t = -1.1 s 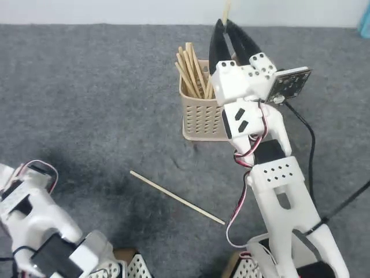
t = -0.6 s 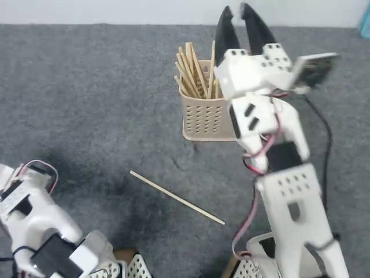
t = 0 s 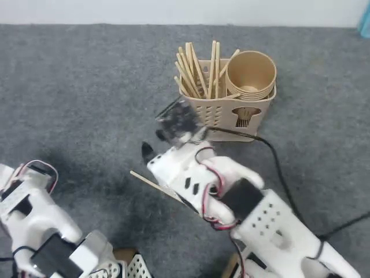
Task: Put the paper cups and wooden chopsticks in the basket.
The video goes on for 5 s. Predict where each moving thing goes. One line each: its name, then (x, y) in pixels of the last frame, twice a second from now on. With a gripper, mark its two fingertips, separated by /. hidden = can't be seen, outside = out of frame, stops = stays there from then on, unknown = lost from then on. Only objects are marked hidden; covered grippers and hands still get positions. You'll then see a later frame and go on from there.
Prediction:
wooden chopstick: (177, 197) (177, 197) (177, 197) (177, 197) (176, 195) (199, 149) (221, 93) (210, 50) (202, 66) (214, 103) (214, 103)
left gripper: (36, 186)/(32, 184) (36, 186)/(32, 184) (36, 186)/(32, 184) (36, 186)/(32, 184) (40, 179)/(37, 176) (73, 165)/(69, 163) (105, 153)/(101, 153) (109, 155)/(105, 155) (109, 155)/(105, 155) (109, 154)/(105, 154) (113, 158)/(109, 157)
right gripper: (145, 143)/(158, 132) (148, 175)/(160, 164) (148, 185)/(155, 176) (145, 183)/(149, 178) (141, 168)/(145, 164) (182, 118)/(188, 115) (224, 59)/(233, 58) (218, 13)/(227, 13) (202, 26)/(212, 25) (207, 43)/(237, 38) (234, 97)/(252, 92)

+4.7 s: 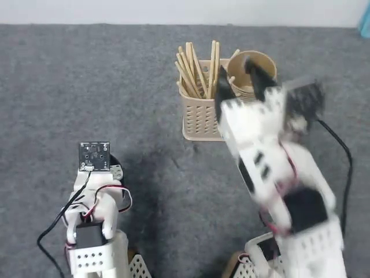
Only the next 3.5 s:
left gripper: (109, 154)/(105, 154) (115, 160)/(111, 159) (120, 168)/(116, 168) (121, 175)/(117, 175) stops
right gripper: (221, 65)/(247, 58) (243, 118)/(255, 115) (256, 166)/(261, 165) (260, 192)/(264, 191) (264, 195)/(268, 194) stops

